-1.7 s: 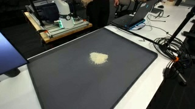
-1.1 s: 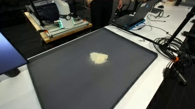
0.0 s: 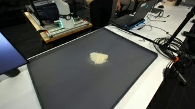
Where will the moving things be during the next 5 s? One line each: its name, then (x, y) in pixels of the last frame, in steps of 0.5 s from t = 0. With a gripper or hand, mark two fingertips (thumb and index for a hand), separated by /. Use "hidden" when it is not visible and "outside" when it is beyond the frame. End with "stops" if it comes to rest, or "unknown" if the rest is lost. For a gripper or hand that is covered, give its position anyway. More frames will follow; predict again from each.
human hand on the right: (116, 10)/(118, 12) (116, 8)/(118, 10) (116, 7)/(118, 9) outside outside outside outside outside (109, 9)/(109, 11) (115, 10)/(116, 12) (117, 8)/(118, 10)
human hand on the left: outside outside outside outside outside outside outside outside outside (105, 3)/(103, 6) (109, 6)/(106, 11)

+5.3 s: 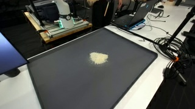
thin wooden stick: (107, 8) (107, 7) (107, 24) (110, 37) (112, 43) (110, 48) (109, 51) (106, 51) (101, 52) (98, 51) (96, 50)
human hand on the right: (118, 7)/(119, 9) (113, 6)/(113, 8) (110, 5)/(111, 7) (113, 3)/(113, 5) (114, 5)/(115, 8) (114, 6)/(115, 8) outside outside outside (114, 6)/(115, 8) (114, 6)/(115, 8)
gripper: (108, 1)/(109, 1) outside (110, 19)/(110, 19) (113, 33)/(113, 33) (115, 40)/(115, 39) (112, 45)/(113, 45) (110, 49)/(111, 49) (107, 49)/(108, 48) (101, 49)/(102, 48) (96, 48)/(98, 47) (93, 47)/(94, 46)

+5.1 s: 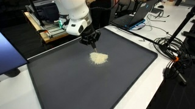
thin wooden stick: (96, 50) (96, 49) (93, 55) (89, 60) (88, 60) (83, 54) (85, 49) (88, 44) (88, 45) (87, 46) (93, 39)
gripper: (92, 47)/(94, 46) (93, 46)/(94, 46) (90, 51)/(91, 51) (84, 58)/(86, 57) (83, 58)/(84, 57) (79, 52)/(80, 51) (81, 46)/(82, 46) (84, 41)/(86, 40) (86, 38)/(87, 37) (85, 41)/(87, 41) (81, 44)/(82, 43)

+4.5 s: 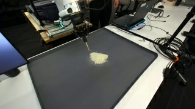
thin wooden stick: (87, 46) (93, 38) (98, 31) (102, 32) (106, 38) (108, 42) (108, 42) (110, 41) (111, 43) (114, 46) (112, 47)
gripper: (85, 42)/(87, 41) (81, 43)/(83, 43) (95, 25)/(96, 25) (105, 28)/(106, 28) (108, 35)/(108, 36) (110, 37)/(111, 38) (110, 38)/(111, 38) (112, 37)/(113, 38) (113, 40)/(113, 40) (116, 42)/(116, 42) (115, 45)/(116, 45)

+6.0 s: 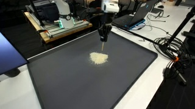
thin wooden stick: (103, 46) (100, 47) (101, 49) (102, 50) (103, 52) (104, 53) (104, 53) (104, 52) (104, 50) (105, 46) (106, 41)
gripper: (103, 41)/(104, 41) (100, 43)/(101, 42) (100, 45)/(101, 44) (101, 47)/(102, 46) (102, 49)/(103, 49) (104, 50)/(105, 49) (104, 50)/(105, 49) (104, 50)/(105, 49) (104, 46)/(105, 46) (105, 42)/(106, 41) (107, 37)/(108, 37)

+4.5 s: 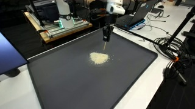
thin wooden stick: (105, 45) (106, 42) (110, 43) (113, 46) (115, 49) (115, 50) (113, 51) (110, 52) (105, 52) stops
gripper: (106, 41)/(106, 41) (108, 37)/(108, 37) (112, 39)/(112, 39) (117, 41)/(116, 42) (119, 44)/(119, 45) (119, 49)/(119, 49) (116, 48)/(116, 48) (110, 48)/(111, 48) (104, 49)/(105, 48) (101, 50)/(103, 49) (102, 50)/(103, 49)

